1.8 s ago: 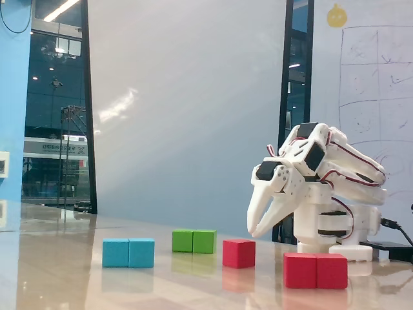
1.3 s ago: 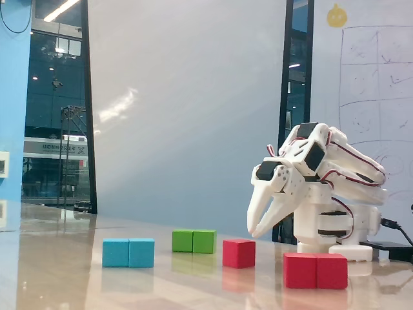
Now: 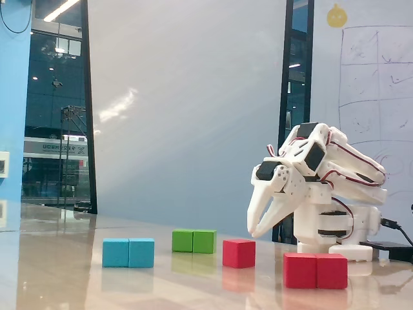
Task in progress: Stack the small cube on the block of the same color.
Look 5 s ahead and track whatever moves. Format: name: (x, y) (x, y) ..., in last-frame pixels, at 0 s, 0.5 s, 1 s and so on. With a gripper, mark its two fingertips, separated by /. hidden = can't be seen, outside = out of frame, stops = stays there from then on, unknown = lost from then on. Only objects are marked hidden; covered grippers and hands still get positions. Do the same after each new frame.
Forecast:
gripper: (254, 235)/(254, 235) (254, 235)/(254, 235) (251, 221)/(251, 221) (235, 193)/(235, 193) (233, 215)/(233, 215) (232, 215)/(232, 215) (232, 217)/(219, 215) (241, 218)/(222, 217) (244, 218)/(225, 218) (245, 219)/(225, 219) (245, 218)/(216, 218)

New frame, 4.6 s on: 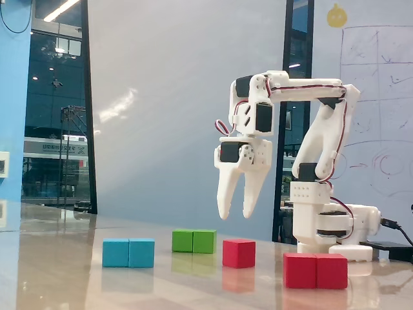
small red cube: (239, 253) (239, 253) (239, 253) (239, 253) (239, 253) (239, 253) (241, 253) (240, 251) (232, 240) (226, 210) (260, 202)
gripper: (245, 219)/(225, 219) (245, 217)/(208, 216) (249, 227)/(197, 233) (250, 238)/(205, 248) (246, 250)/(201, 261) (246, 253)/(205, 264) (247, 258)/(228, 263) (247, 258)/(232, 262) (234, 248)/(219, 249) (226, 218)/(214, 213) (256, 192)/(251, 181)

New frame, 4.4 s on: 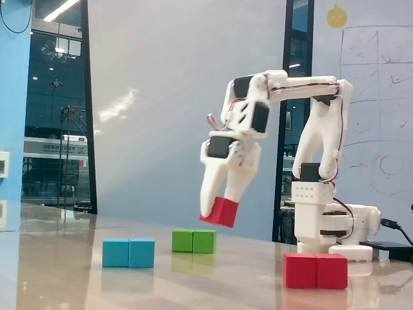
small red cube: (219, 212) (253, 204) (288, 195) (323, 191) (312, 217) (310, 227) (310, 231) (310, 234) (310, 238) (309, 241) (309, 242)
gripper: (221, 222)/(207, 217) (246, 193)/(239, 182) (297, 200)/(298, 193) (320, 204)/(324, 198) (309, 228)/(311, 225) (307, 238)/(309, 237) (307, 243)/(309, 243) (307, 243)/(309, 243) (307, 243)/(310, 243) (300, 236)/(301, 233) (269, 230)/(267, 227)

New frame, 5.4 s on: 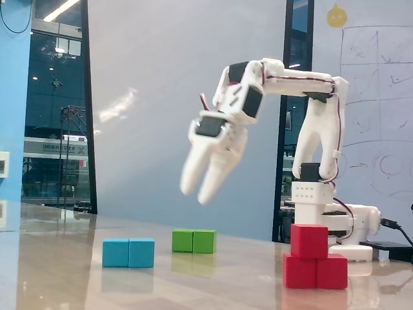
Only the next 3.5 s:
gripper: (198, 202)/(184, 192) (213, 196)/(213, 196) (239, 210)/(238, 210) (247, 235)/(247, 235) (240, 230)/(240, 230) (246, 235)/(245, 235) (251, 239)/(251, 239) (251, 239)/(251, 239)

